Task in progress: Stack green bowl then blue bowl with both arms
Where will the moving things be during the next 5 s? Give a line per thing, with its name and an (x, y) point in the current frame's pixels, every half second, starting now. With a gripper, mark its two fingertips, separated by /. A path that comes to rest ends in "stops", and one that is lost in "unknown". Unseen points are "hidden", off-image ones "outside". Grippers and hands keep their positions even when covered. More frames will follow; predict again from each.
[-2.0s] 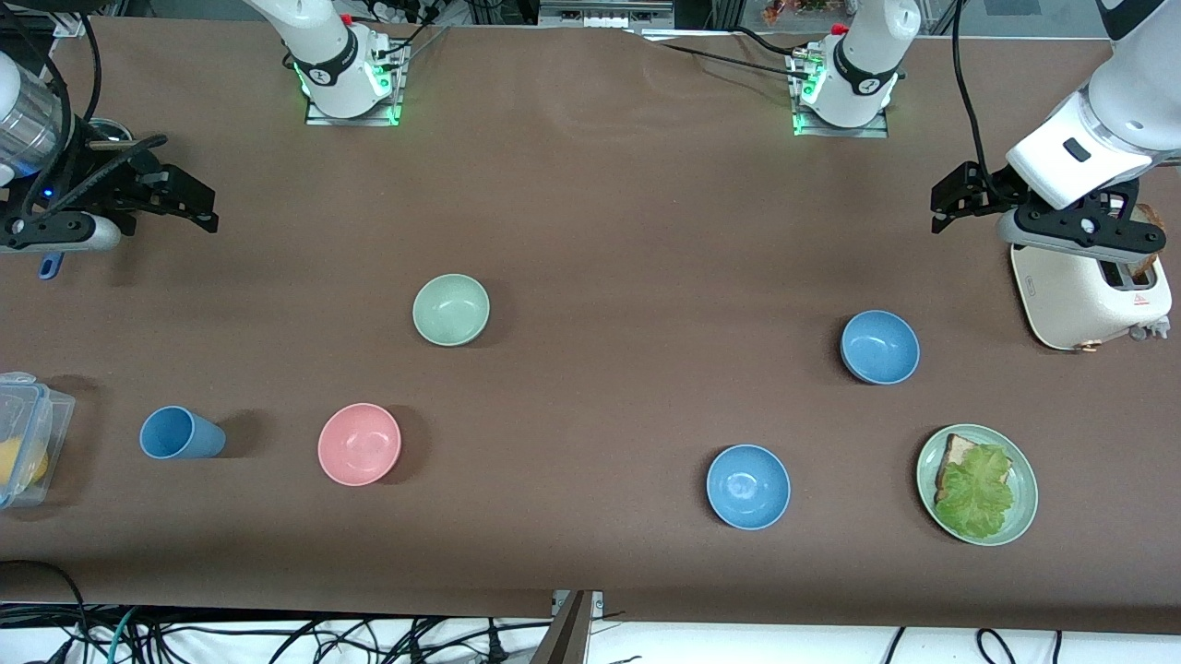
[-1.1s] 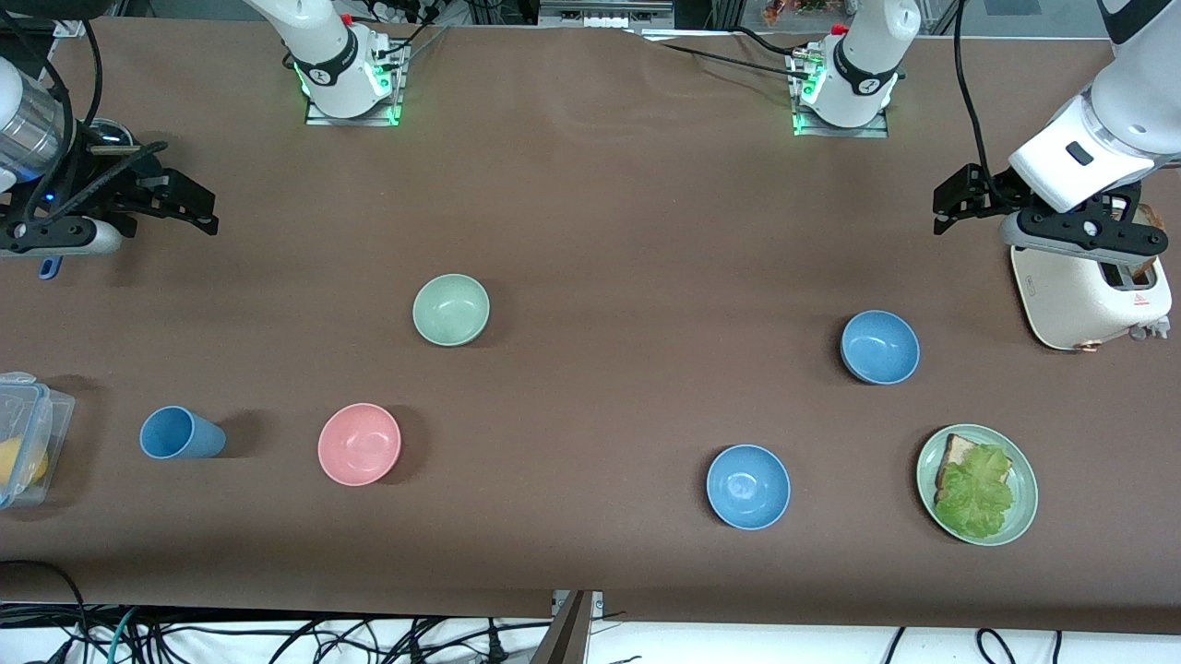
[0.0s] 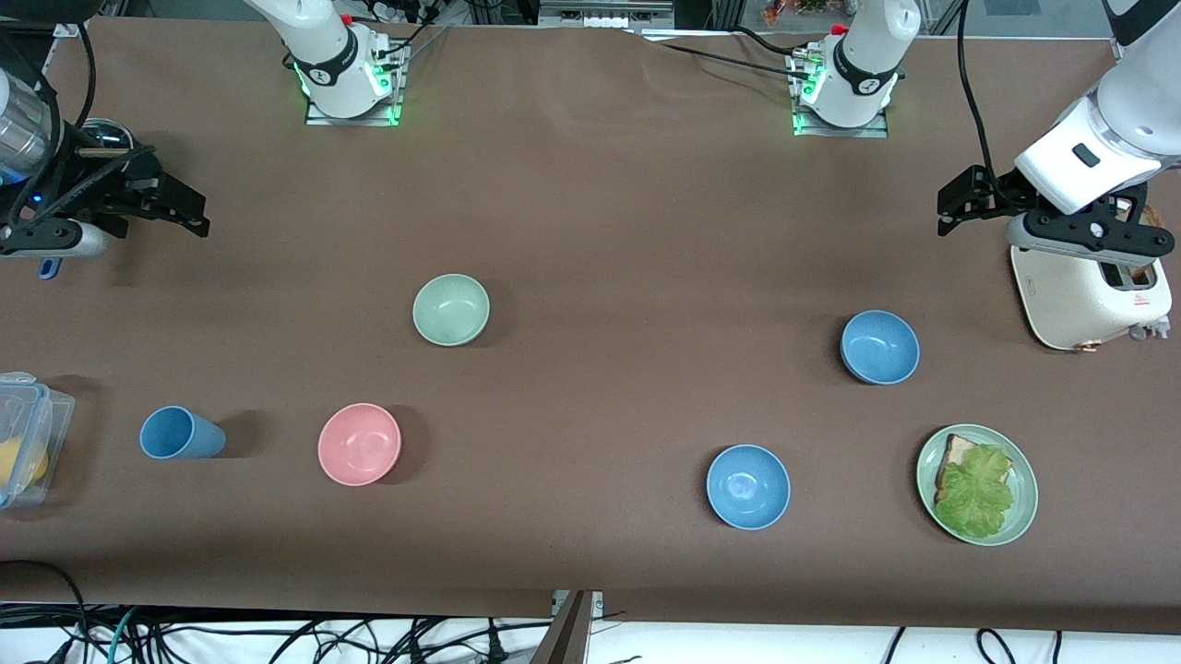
robot's right gripper: (130, 231)/(204, 230) (131, 231)/(204, 230) (134, 232)/(208, 231) (134, 232)/(208, 230) (137, 232)/(210, 230) (139, 232)/(211, 230) (139, 232)/(212, 229) (140, 232)/(213, 229) (140, 232)/(213, 229) (150, 226)/(221, 224) (193, 233)/(259, 227)

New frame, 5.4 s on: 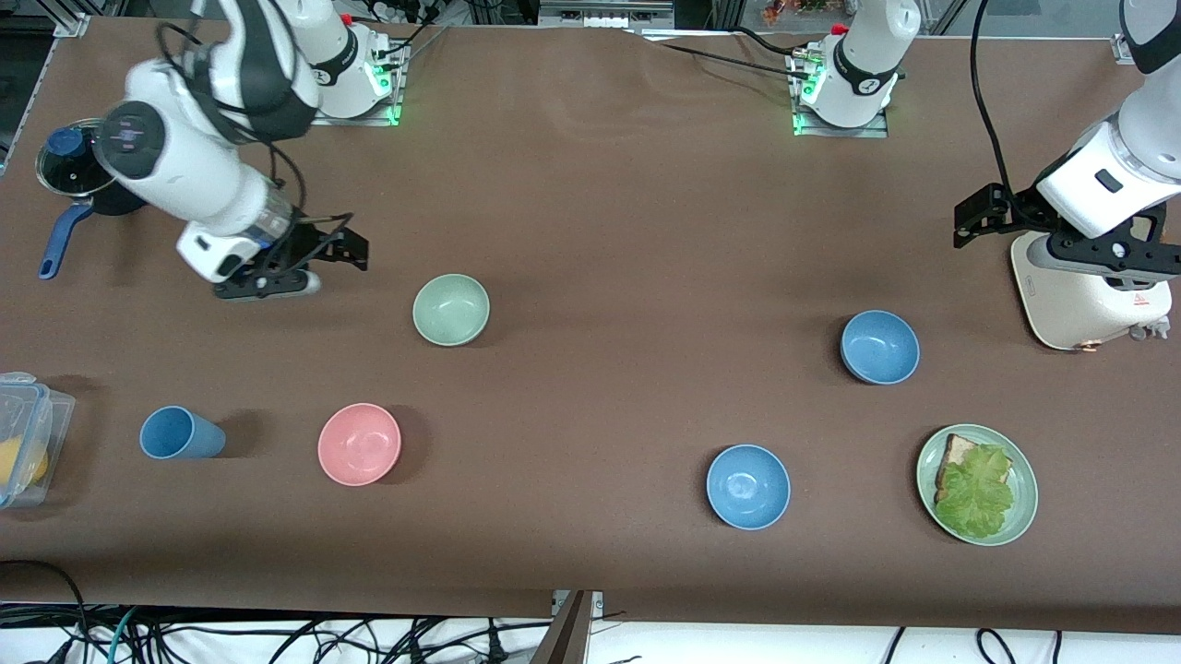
green bowl: (450, 310) (450, 310) (450, 310) (450, 310) (457, 308) (543, 291) (626, 281) (655, 277) stops
robot's left gripper: (958, 241)/(1031, 251) (958, 241)/(1031, 251) (958, 241)/(1031, 251) (958, 241)/(1031, 251) (958, 240)/(1031, 250) (957, 240)/(1030, 250) (957, 240)/(1030, 250) (957, 240)/(1030, 250) (956, 240)/(1029, 250) (954, 254)/(1024, 262) (967, 298)/(1027, 301)
robot's right gripper: (305, 270)/(359, 265) (365, 281)/(413, 277) (390, 304)/(435, 299) (412, 307)/(433, 304) (423, 313)/(425, 313) (496, 298)/(498, 298) (600, 283)/(602, 283) (617, 278)/(620, 278) (586, 289)/(623, 293) (421, 325)/(480, 333) (221, 273)/(286, 279)

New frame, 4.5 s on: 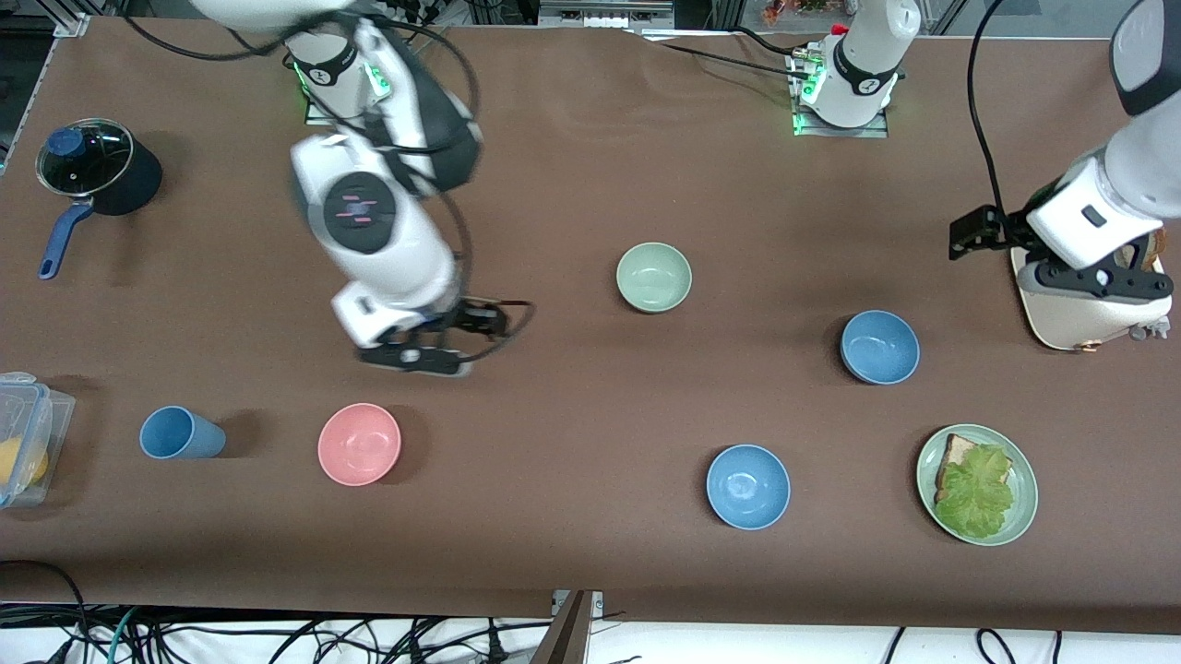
blue bowl: (880, 347) (880, 347) (880, 347) (880, 347) (874, 343) (882, 343) (767, 305) (707, 287) (657, 272) stops
robot's left gripper: (953, 252)/(1024, 261) (969, 296)/(1030, 299) (906, 340)/(954, 345) (884, 345)/(923, 351) (900, 346)/(904, 347) (911, 348)/(914, 348) (811, 310)/(814, 311) (702, 281)/(705, 282) (686, 273)/(688, 273) (679, 272)/(697, 275) (698, 262)/(749, 267)
robot's right gripper: (428, 325)/(487, 334) (227, 274)/(291, 280) (184, 258)/(249, 264) (168, 252)/(236, 260) stops

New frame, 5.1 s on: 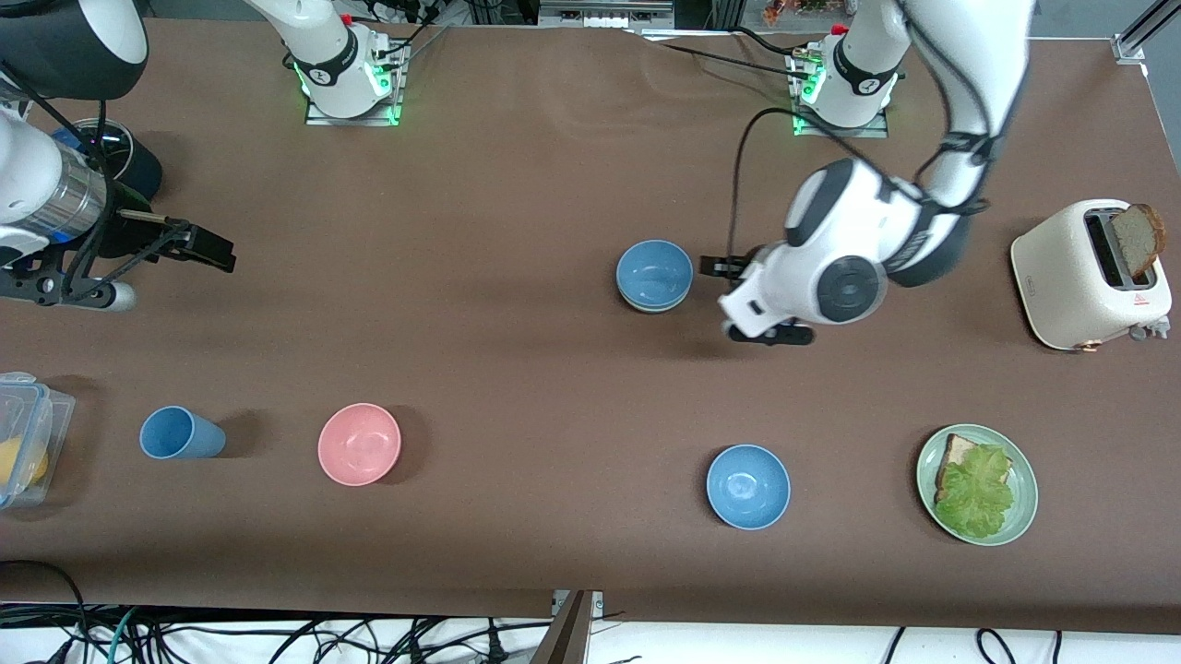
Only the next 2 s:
robot's left gripper: (713, 263)/(766, 267) (812, 260)/(876, 261) (916, 260)/(988, 260) (963, 223)/(1038, 232) (966, 230)/(1040, 239)

